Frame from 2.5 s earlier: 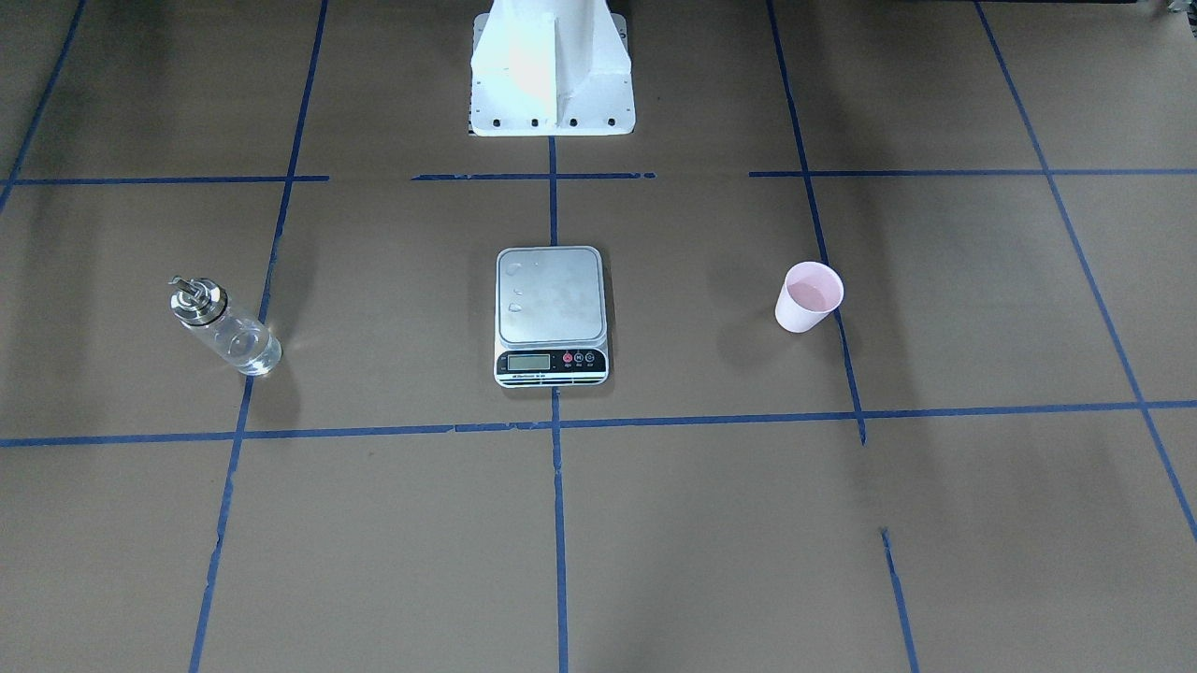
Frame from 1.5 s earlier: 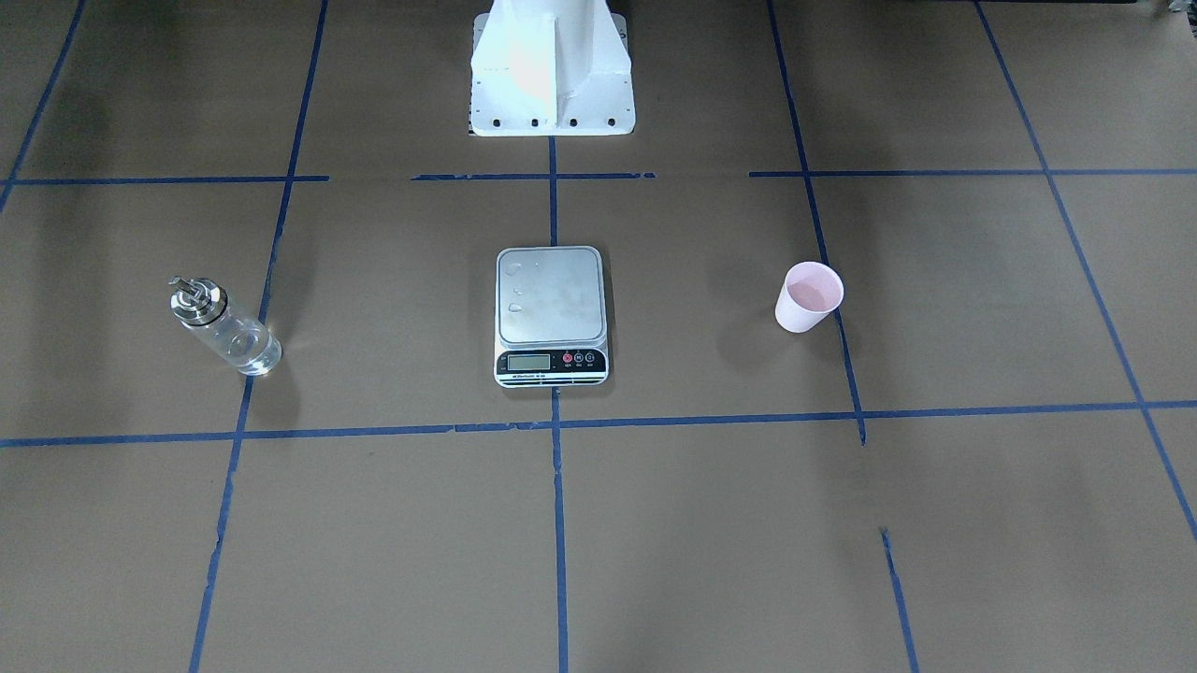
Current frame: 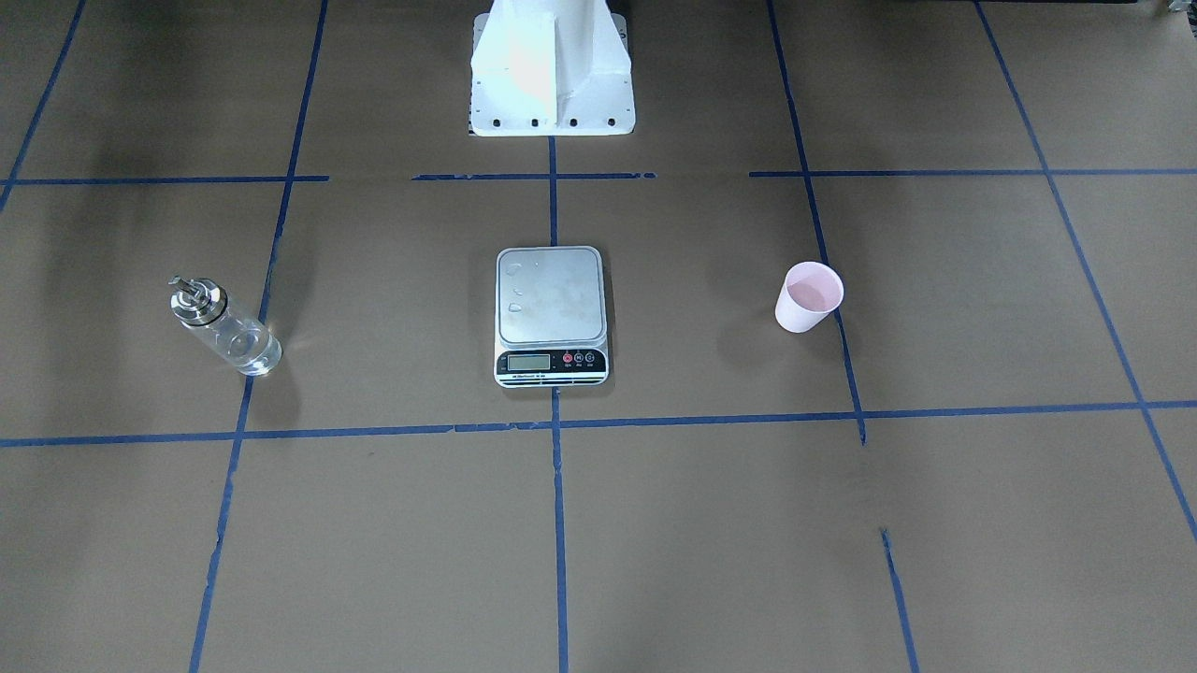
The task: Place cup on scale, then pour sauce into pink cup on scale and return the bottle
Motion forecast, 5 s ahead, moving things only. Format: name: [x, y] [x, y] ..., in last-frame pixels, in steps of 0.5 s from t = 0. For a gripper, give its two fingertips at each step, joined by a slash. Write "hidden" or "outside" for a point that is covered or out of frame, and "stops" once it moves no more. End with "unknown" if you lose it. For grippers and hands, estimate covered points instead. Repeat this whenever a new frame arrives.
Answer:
pink cup: [808, 297] [808, 297] [808, 297] [808, 297] [804, 300] [801, 302] [797, 305] [795, 308] [735, 305] [666, 301] [607, 295]
right gripper: outside [1188, 288]/[1195, 293] [1037, 282]/[1054, 285] [869, 275]/[897, 275] [844, 277]/[872, 277] [822, 279]/[849, 280] [799, 280]/[826, 282] [795, 299]/[821, 295] [744, 299]/[764, 296] [686, 297]/[699, 294] [634, 292]/[643, 290]

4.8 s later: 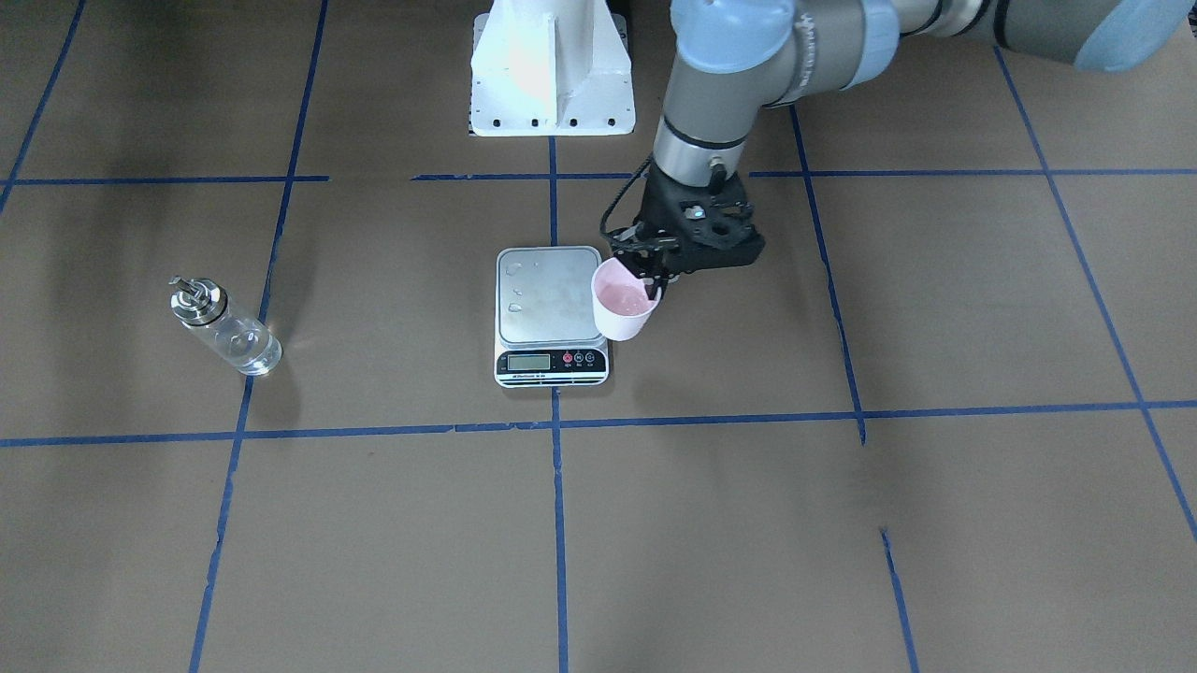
pink cup: [625, 299] [581, 290] [554, 283] stops
left gripper: outside outside outside outside outside [75, 264]/[168, 250] [109, 273]/[202, 264] [152, 285]/[246, 282] [181, 297]/[274, 297] [178, 306]/[271, 308] [176, 313]/[269, 315]
right gripper: [651, 295]/[660, 293] [608, 287]/[617, 286] [575, 281]/[595, 279] [563, 276]/[610, 274] [556, 273]/[619, 271] outside outside outside outside outside outside

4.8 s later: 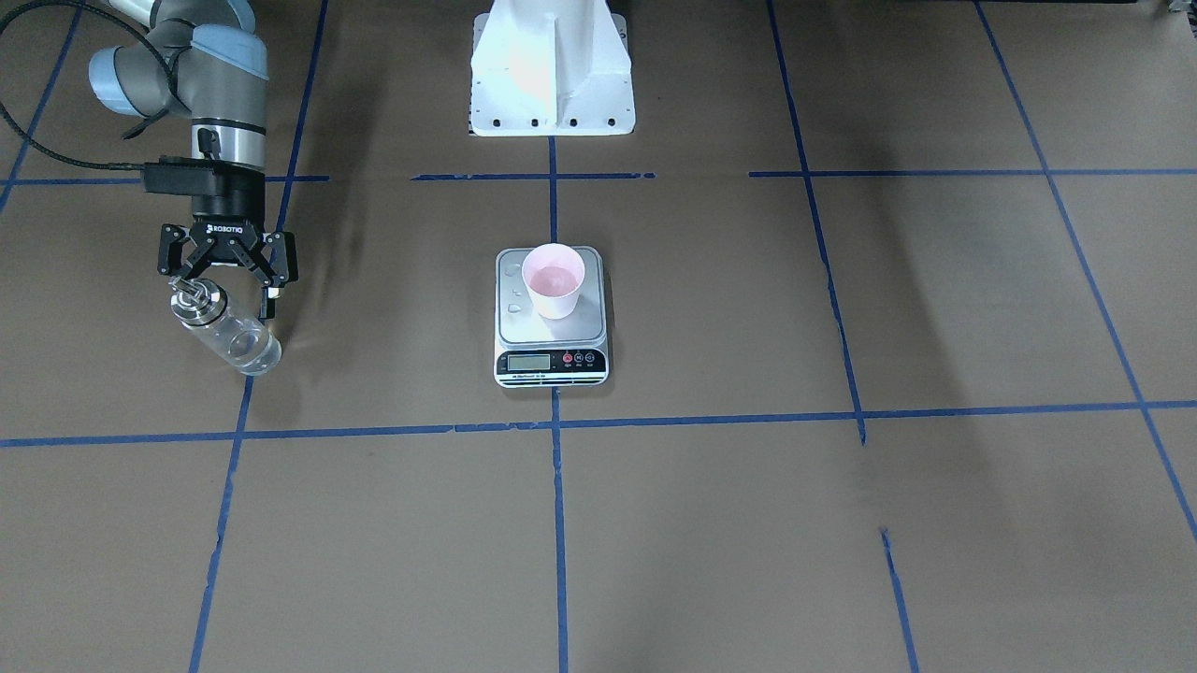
clear glass bottle with metal spout: [228, 329] [228, 329] [228, 329] [228, 329] [230, 326] [235, 319] [240, 312] [262, 299] [291, 283] [317, 270] [352, 267]
left gripper: [176, 312]/[269, 314] [176, 313]/[269, 315] [174, 315]/[266, 318] [169, 318]/[256, 324] [172, 321]/[253, 328] [184, 325]/[259, 330] [196, 328]/[266, 332] [223, 320]/[293, 322] [256, 306]/[329, 306] [285, 289]/[359, 291] [328, 283]/[391, 292]

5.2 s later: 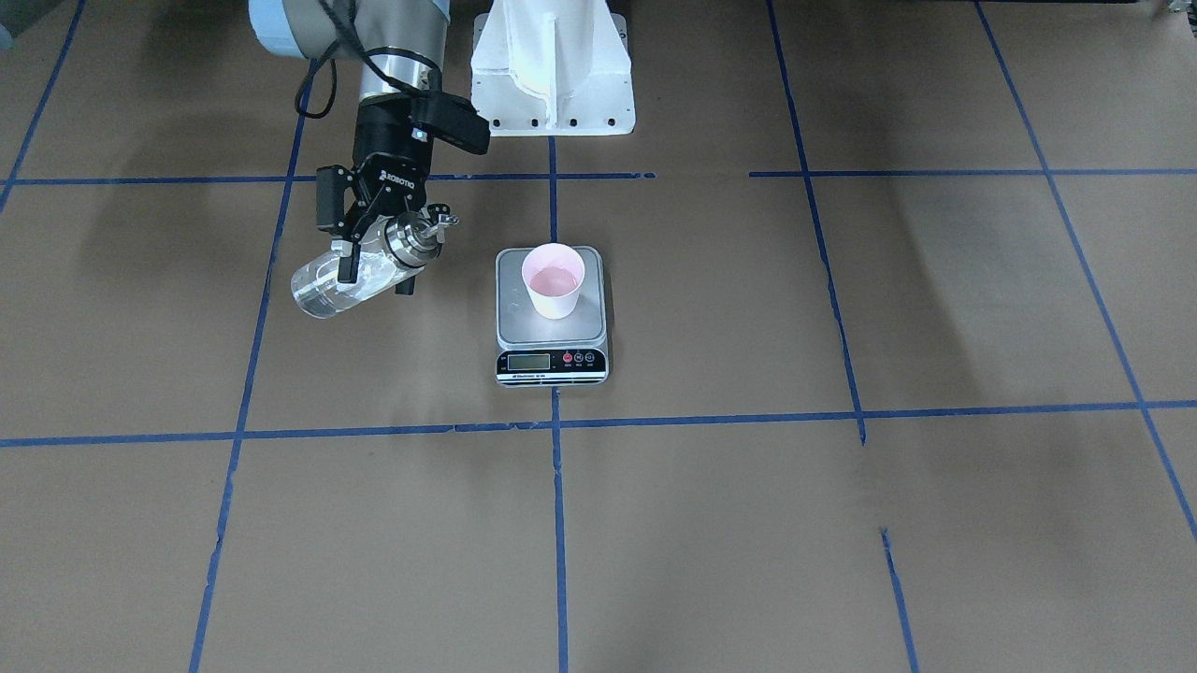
clear glass bottle with metal spout: [367, 265] [379, 260] [392, 255] [409, 258] [422, 262] [418, 263] [415, 263] stops
left gripper: [346, 280]/[404, 293] [371, 271]/[411, 291] [396, 262]/[418, 288] [417, 267]/[432, 293] [434, 271]/[442, 298] [434, 273]/[435, 300] [434, 275]/[430, 301] [432, 275]/[429, 301] [431, 275]/[427, 301] [426, 271]/[429, 298] [416, 265]/[433, 292]

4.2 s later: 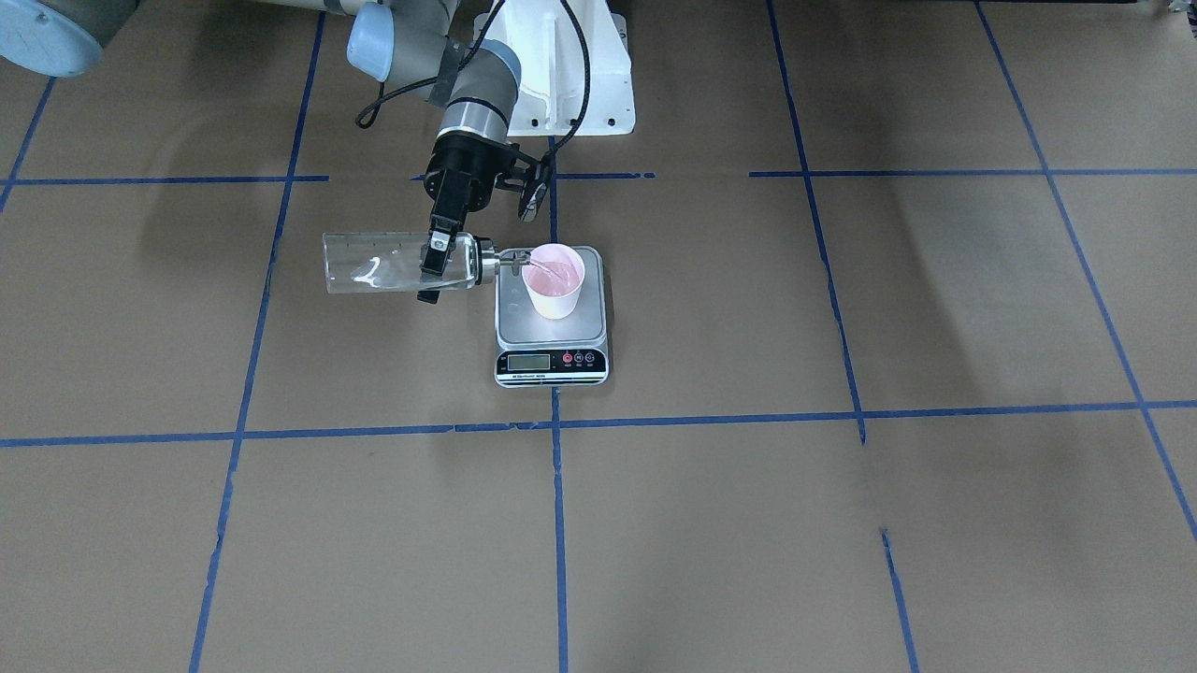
clear glass bottle with metal spout: [412, 262] [408, 260] [405, 258] [402, 259] [401, 260] [399, 261] [353, 269] [298, 277] [248, 283] [243, 295] [244, 299]
left gripper: [430, 275]/[426, 301] [421, 268]/[431, 295] [411, 261]/[435, 289] [399, 266]/[436, 285] [385, 274]/[436, 282] [371, 282]/[436, 279] [321, 293]/[387, 287] [263, 300]/[327, 296] [209, 303]/[271, 303] [206, 315]/[266, 315] [206, 319]/[266, 320]

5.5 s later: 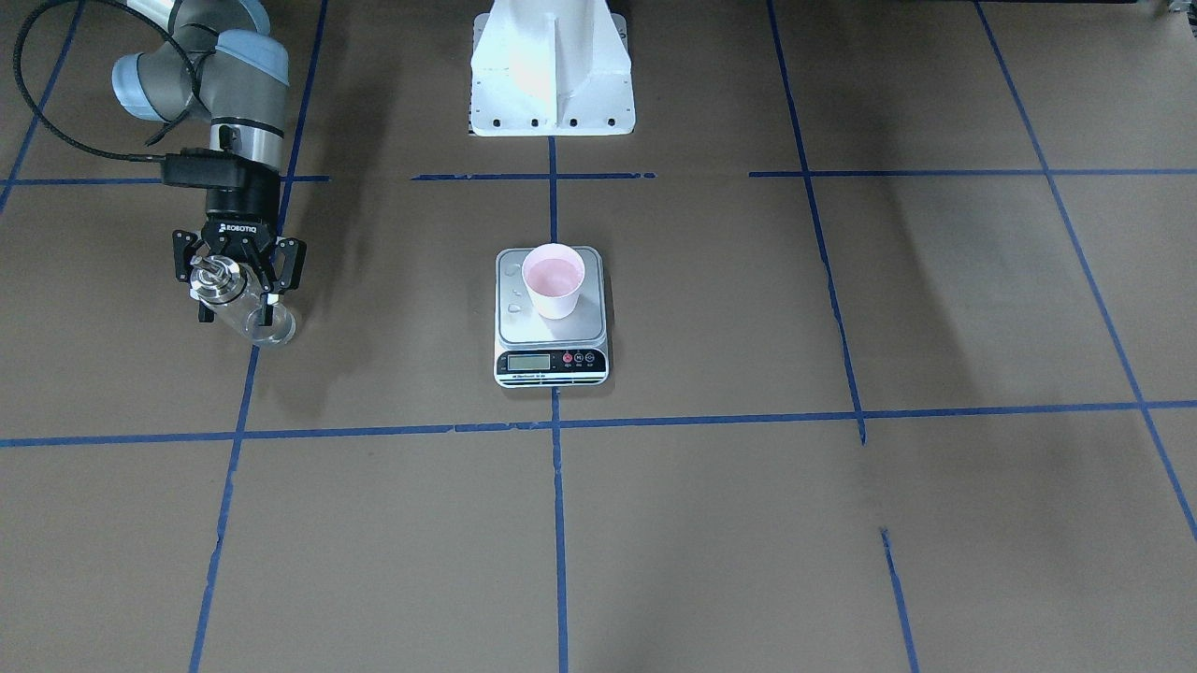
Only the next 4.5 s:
left gripper: [206, 322]/[266, 323] [200, 317]/[270, 320] [194, 313]/[274, 317] [198, 296]/[287, 302] [188, 281]/[280, 289] [155, 274]/[246, 282] [122, 268]/[211, 275] [103, 264]/[191, 271] outside outside

